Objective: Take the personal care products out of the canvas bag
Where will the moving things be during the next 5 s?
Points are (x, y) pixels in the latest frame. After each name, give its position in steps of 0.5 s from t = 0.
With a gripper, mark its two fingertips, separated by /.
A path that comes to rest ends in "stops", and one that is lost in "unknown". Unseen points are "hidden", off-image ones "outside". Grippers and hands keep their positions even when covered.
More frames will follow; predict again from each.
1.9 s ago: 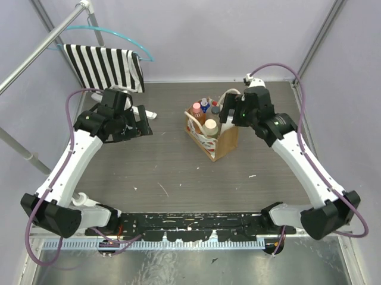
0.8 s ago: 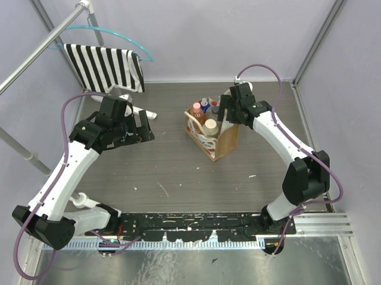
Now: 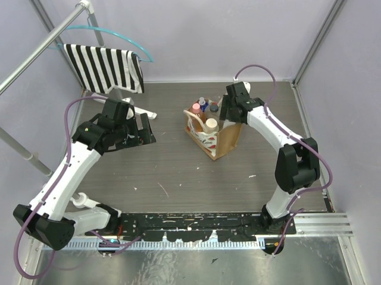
brown canvas bag: (213, 129) (212, 131) (212, 131) (212, 131) (212, 131) (212, 131) (212, 131) (208, 133) (204, 136) (201, 138) (201, 138)
white rectangular bottle with dark cap: (227, 128) (225, 129) (222, 128) (231, 147) (239, 162) stops
clear bottle with dark cap: (213, 119) (211, 119) hidden hidden (215, 121) (215, 121) (215, 121) (212, 123) (208, 126) (207, 128) (207, 128)
pale green bottle with cream cap: (211, 132) (210, 133) (210, 133) (210, 133) (210, 133) (210, 133) (210, 133) (206, 136) (201, 138) (198, 140) (198, 140)
peach bottle with pink cap: (197, 118) (197, 118) (198, 118) (198, 118) (198, 118) (198, 118) (198, 118) (194, 120) (190, 123) (187, 124) (187, 124)
orange bottle with blue pump top: (202, 110) (202, 110) (205, 112) (205, 112) (205, 112) (205, 112) (205, 112) (202, 114) (199, 117) (196, 119) (196, 119)
robot's left gripper: (134, 144)/(155, 140) (135, 145)/(155, 141) (136, 146)/(156, 142) (153, 129)/(172, 124) (178, 112)/(197, 108) (189, 118)/(193, 117) (185, 122)/(185, 122) (175, 125)/(175, 125) (165, 125)/(165, 125) (147, 127)/(168, 123) (148, 121)/(168, 117)
robot's right gripper: (224, 119)/(239, 120) (221, 123)/(233, 123) (215, 117)/(228, 114) (218, 143)/(230, 139) (232, 156)/(245, 155) (236, 154)/(248, 156) (233, 154)/(252, 156) (217, 135)/(241, 134) (208, 126)/(228, 123) (201, 126)/(220, 122) (196, 117)/(215, 111)

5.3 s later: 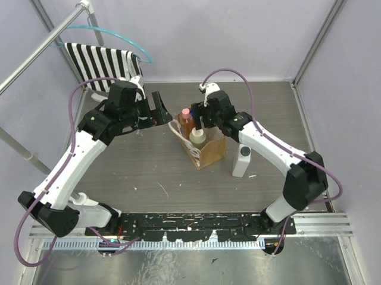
clear bottle with dark cap: (207, 128) (207, 128) (212, 126) (220, 111) (246, 115) (255, 136) (257, 144) stops
pale green bottle with cream cap: (198, 140) (198, 140) (196, 140) (196, 140) (196, 140) (196, 140) (196, 138) (183, 124) (150, 112) (150, 143) (154, 157)
robot's left gripper: (152, 122)/(172, 118) (158, 120)/(177, 117) (161, 121)/(181, 117) (178, 127)/(197, 125) (185, 128)/(206, 129) (182, 135)/(202, 138) (190, 134)/(200, 136) (184, 109)/(196, 111) (135, 97)/(149, 98) (140, 137)/(153, 138) (146, 153)/(158, 153)
robot's right gripper: (196, 121)/(213, 116) (199, 123)/(209, 119) (203, 124)/(214, 120) (220, 99)/(233, 96) (242, 100)/(257, 99) (252, 121)/(264, 122) (251, 129)/(263, 131) (247, 122)/(269, 126) (210, 98)/(232, 95) (180, 119)/(196, 114) (174, 120)/(187, 115)

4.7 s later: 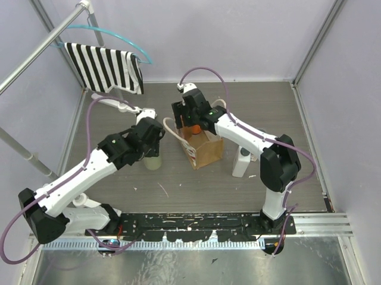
pale green bottle with cream cap: (152, 156) (157, 159) (161, 163) stops
peach bottle with pink cap: (186, 124) (185, 125) (185, 125) (208, 116) (232, 107) (255, 99) (252, 120) (250, 126) stops
orange bottle with blue pump top: (196, 119) (196, 120) (195, 121) (195, 121) (195, 121) (195, 121) (198, 120) (195, 118) (171, 119) (145, 122) (148, 143)
robot's left gripper: (144, 146)/(156, 147) (152, 154)/(163, 154) (147, 148)/(168, 147) (146, 116)/(170, 114) (175, 114)/(197, 116) (186, 119)/(206, 122) (193, 114)/(203, 116) (190, 114)/(201, 116) (169, 82)/(183, 83) (137, 110)/(151, 110) (140, 137)/(152, 136)
robot's right gripper: (176, 122)/(191, 118) (174, 120)/(190, 114) (177, 119)/(188, 116) (181, 120)/(193, 116) (214, 80)/(231, 78) (250, 79)/(266, 81) (251, 103)/(264, 105) (251, 113)/(263, 116) (251, 113)/(263, 116) (249, 112)/(264, 116) (248, 103)/(269, 109)

